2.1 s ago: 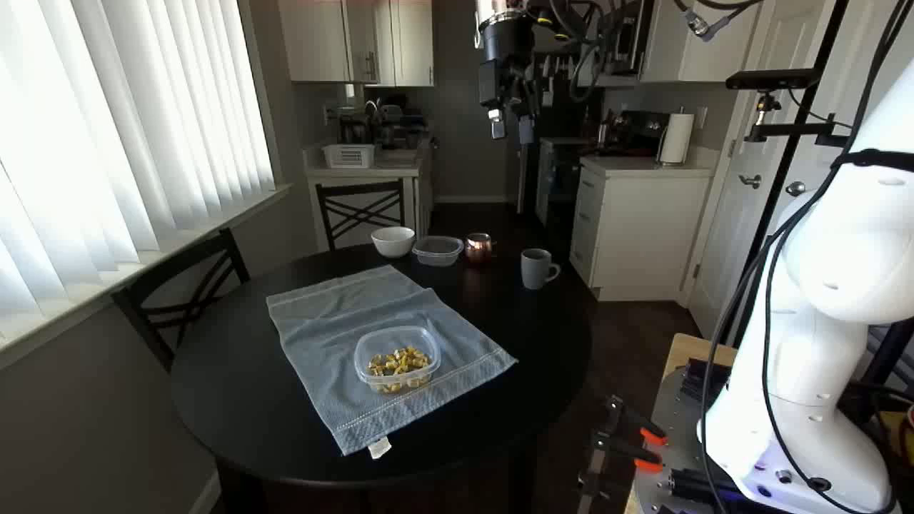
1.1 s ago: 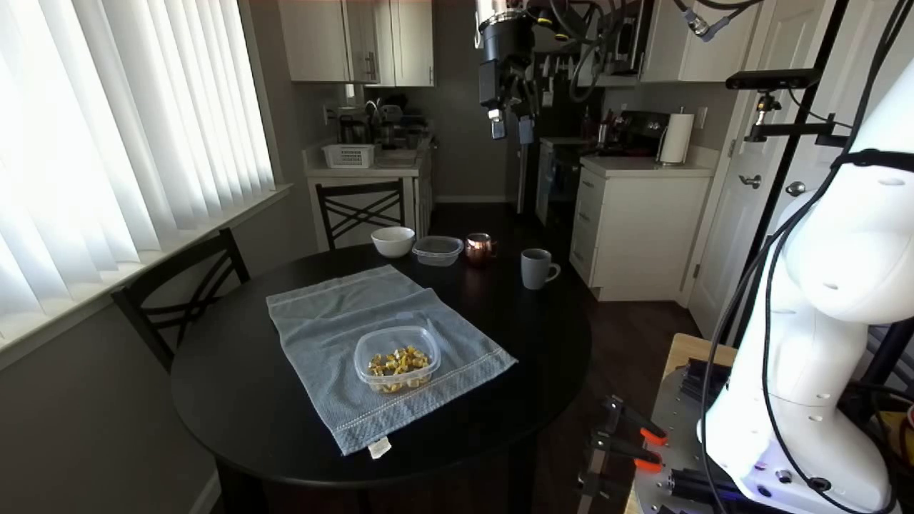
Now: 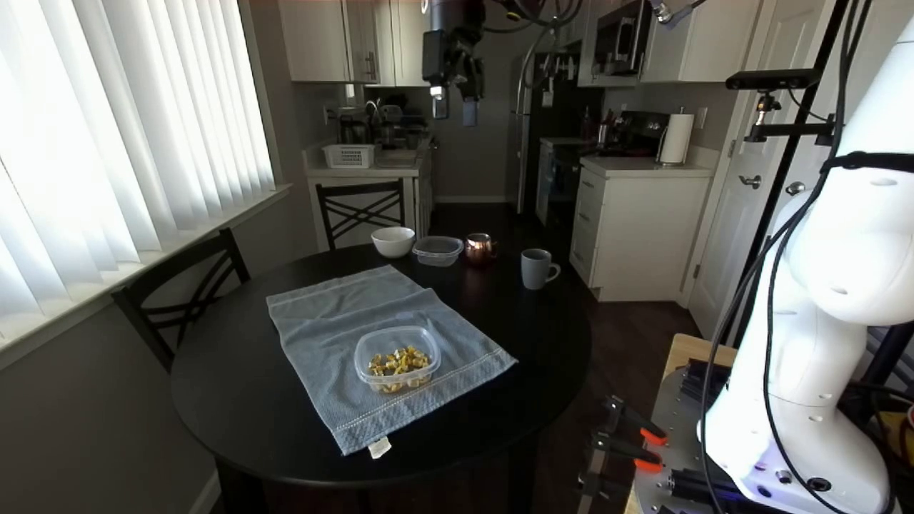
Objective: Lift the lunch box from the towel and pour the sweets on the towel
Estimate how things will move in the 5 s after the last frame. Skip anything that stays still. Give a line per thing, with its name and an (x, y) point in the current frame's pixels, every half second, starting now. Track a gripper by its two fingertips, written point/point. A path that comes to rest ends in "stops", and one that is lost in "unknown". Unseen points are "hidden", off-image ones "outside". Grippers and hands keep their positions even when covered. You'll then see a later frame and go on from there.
gripper: (468, 126)/(441, 120) (419, 182)/(385, 184) (412, 222)/(379, 229) (412, 222)/(380, 229) (403, 270)/(377, 290) (410, 290)/(388, 316) (404, 314)/(379, 337) (421, 320)/(396, 337) (427, 325)/(400, 339) (446, 334)/(416, 347) (446, 331)/(414, 341)

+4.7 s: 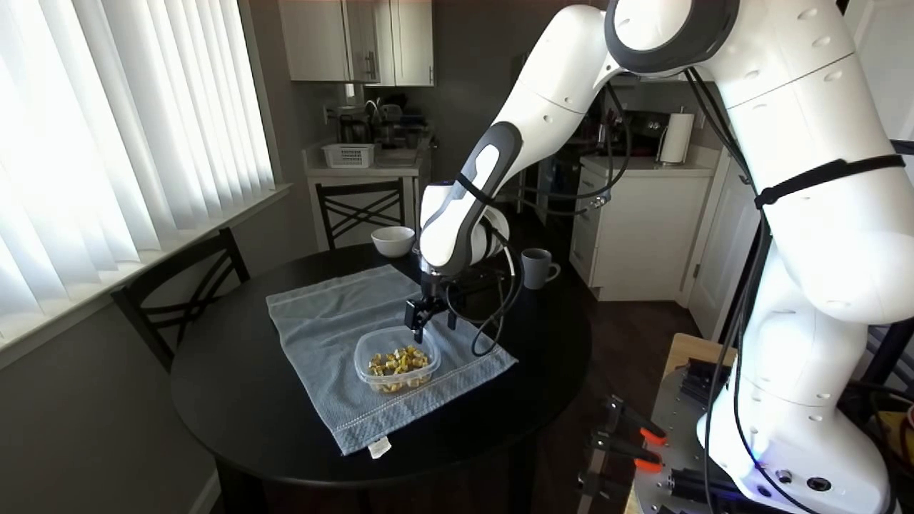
clear plastic lunch box: (397, 360) (397, 360) (397, 360) (397, 360) (397, 360) (398, 359) (387, 335) (384, 307) (396, 294) (407, 290) (415, 287)
gold-wrapped sweets: (398, 367) (398, 367) (398, 367) (398, 367) (399, 367) (400, 367) (388, 344) (387, 315) (399, 302) (410, 302) (415, 313)
gripper: (450, 329)/(419, 341) (440, 335)/(407, 344) (442, 346)/(408, 355) (448, 357)/(417, 364) (441, 358)/(427, 361) (435, 357)/(433, 357) (421, 336)/(419, 337) (419, 301)/(417, 301) (422, 275)/(420, 276) (435, 261)/(433, 262) (435, 252)/(434, 254)

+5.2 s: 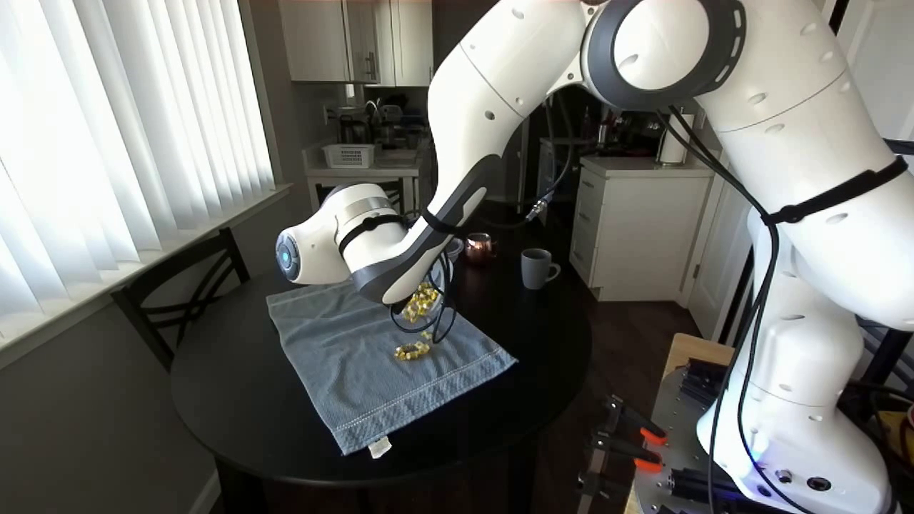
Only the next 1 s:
gold-wrapped sweets: (417, 320) (413, 333) (410, 347)

